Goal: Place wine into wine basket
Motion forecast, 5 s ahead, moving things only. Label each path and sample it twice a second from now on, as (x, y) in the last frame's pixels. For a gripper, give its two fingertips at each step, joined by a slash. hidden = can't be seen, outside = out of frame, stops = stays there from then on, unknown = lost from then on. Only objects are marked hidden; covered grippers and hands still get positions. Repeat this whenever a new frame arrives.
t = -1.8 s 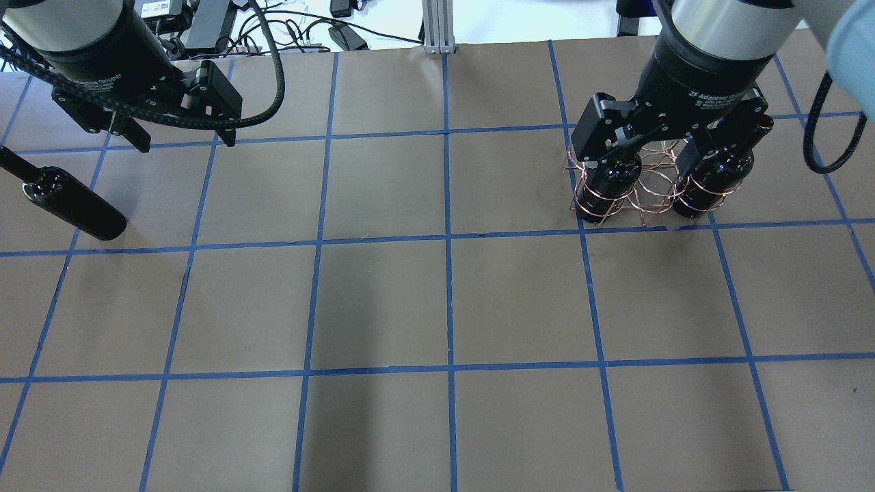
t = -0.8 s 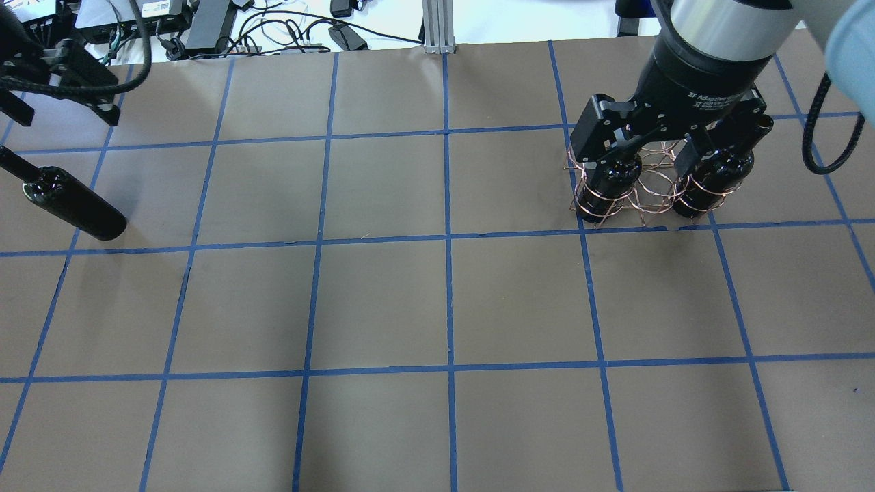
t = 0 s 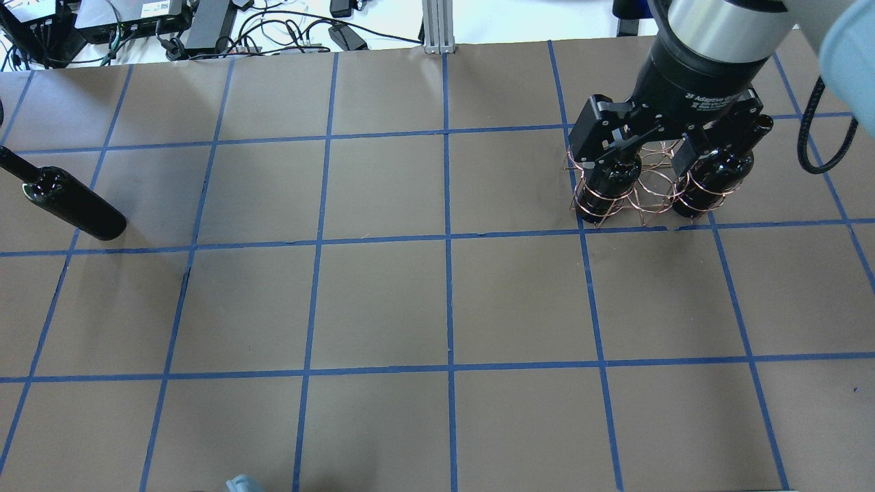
robot's left gripper: outside outside/(0, 169) outside/(22, 169) outside/(29, 168) (4, 156)/(51, 158) (4, 157)/(49, 160) outside/(39, 165) (3, 168)/(39, 169) (13, 171)/(34, 172) stops

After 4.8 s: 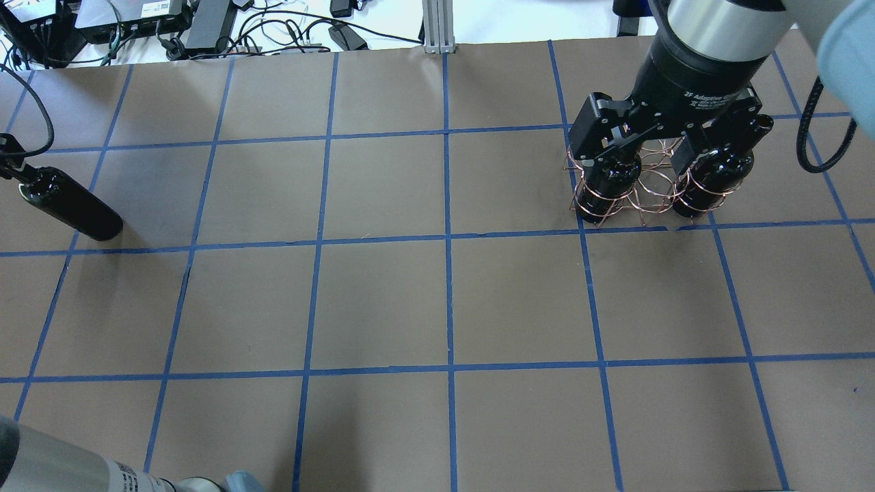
dark wine bottle: (67, 201) (70, 200) (74, 200) (139, 205) (240, 228) (303, 250) (324, 276) (339, 297) (342, 299) stops
robot's left gripper: (11, 172)/(29, 172) (9, 171)/(28, 171) (35, 165)/(54, 164) (113, 179)/(134, 176) (200, 199)/(222, 193) (278, 224)/(300, 215) (315, 253)/(336, 242) (315, 284)/(336, 273) (309, 282)/(330, 272) (310, 282)/(331, 273) (322, 282)/(343, 272)

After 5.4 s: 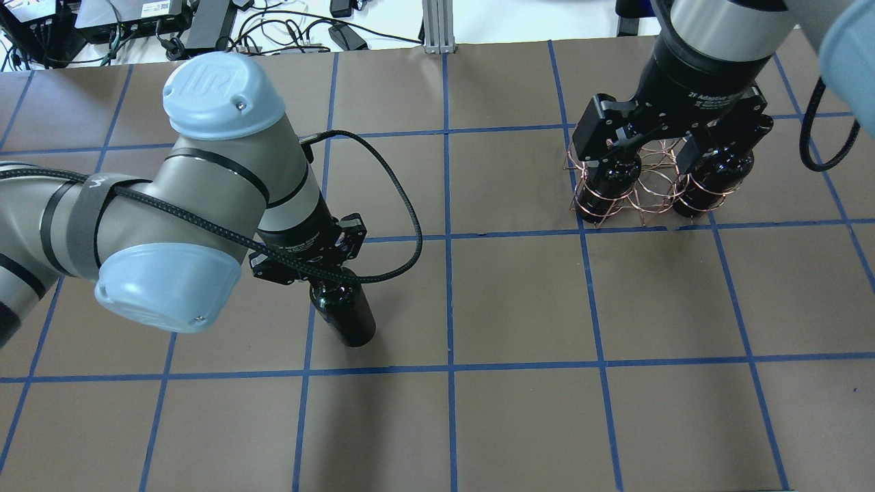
dark wine bottle: (340, 303) (341, 308) (343, 306) (343, 313) (342, 320) stops
robot's left gripper: (317, 283)/(338, 274) (317, 287)/(338, 279) (320, 286)/(341, 277) (321, 293)/(342, 284) (318, 298)/(346, 287) (308, 285)/(348, 269) (211, 213)/(283, 196) (60, 181)/(136, 176) outside/(68, 209) outside/(63, 218) outside/(58, 215)

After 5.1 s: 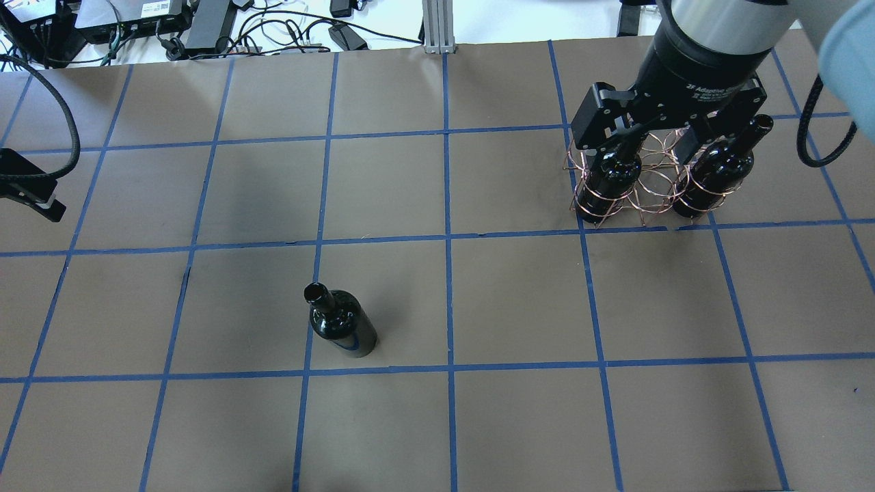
robot's right gripper: (593, 167)/(676, 162) (592, 167)/(675, 162) (594, 167)/(677, 162) (595, 166)/(677, 161) (594, 165)/(677, 159) (595, 164)/(677, 159) (595, 165)/(677, 160) (594, 165)/(677, 160) (529, 179)/(611, 183) (384, 248)/(464, 261) (291, 272)/(362, 285)

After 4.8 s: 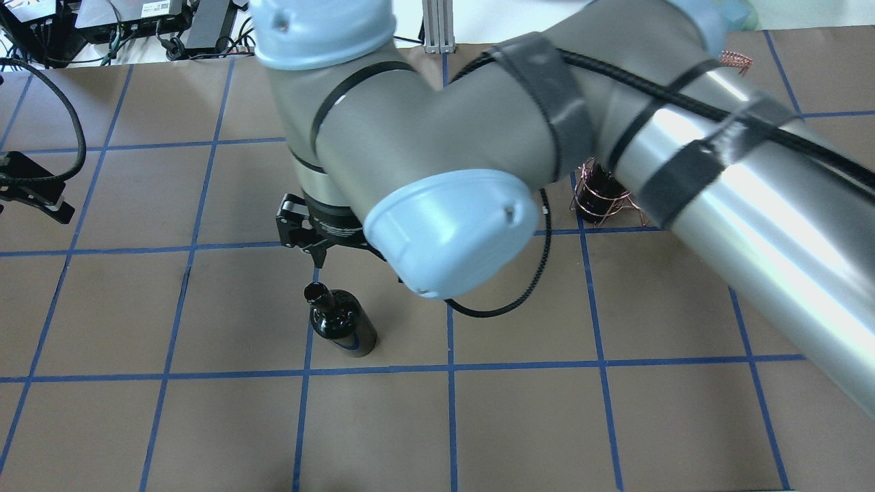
dark wine bottle: (342, 321) (342, 321) (342, 321) (342, 321) (342, 321) (368, 312) (493, 270) (619, 228) (702, 186) (720, 144) (705, 132)
robot's left gripper: (0, 215)/(67, 217) (1, 215)/(67, 218) (1, 215)/(67, 218) (1, 215)/(67, 218) (1, 215)/(67, 218) (1, 215)/(67, 217) (1, 215)/(67, 217) outside/(67, 215) (26, 198)/(96, 191) (101, 179)/(175, 170) (118, 180)/(191, 174)
robot's right gripper: (319, 263)/(394, 278) (286, 286)/(353, 296) (301, 305)/(362, 312) (299, 295)/(359, 303) (311, 295)/(347, 300) (323, 287)/(345, 290) (428, 215)/(453, 220) (618, 175)/(647, 176) (745, 136)/(774, 137) (747, 89)/(773, 90) (732, 80)/(756, 81)

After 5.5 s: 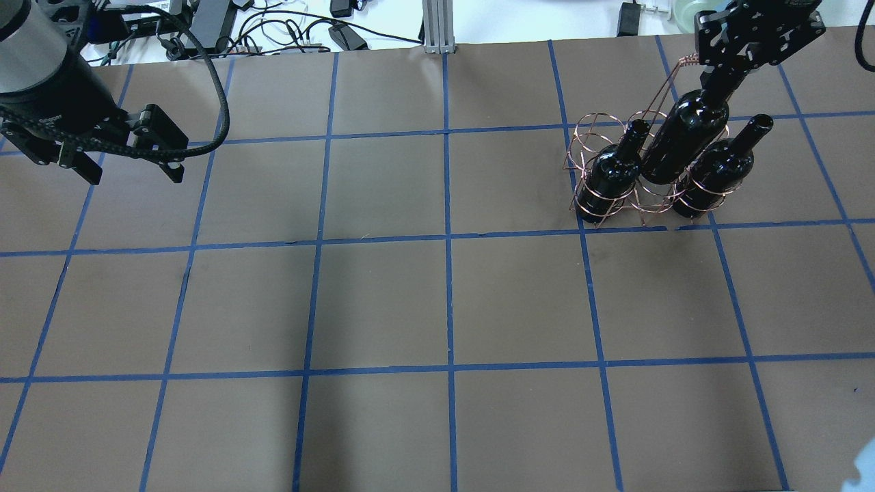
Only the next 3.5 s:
dark wine bottle: (686, 133) (683, 148) (674, 161) (667, 172) stops
robot's left gripper: (102, 179)/(178, 177) (107, 180)/(183, 178) (123, 176)/(200, 174) stops
robot's right gripper: (709, 86)/(733, 86) (702, 101)/(725, 101) (689, 120)/(711, 120) (678, 135)/(701, 135) (687, 116)/(756, 111) (630, 133)/(714, 126) (588, 166)/(673, 159) (588, 153)/(671, 147)

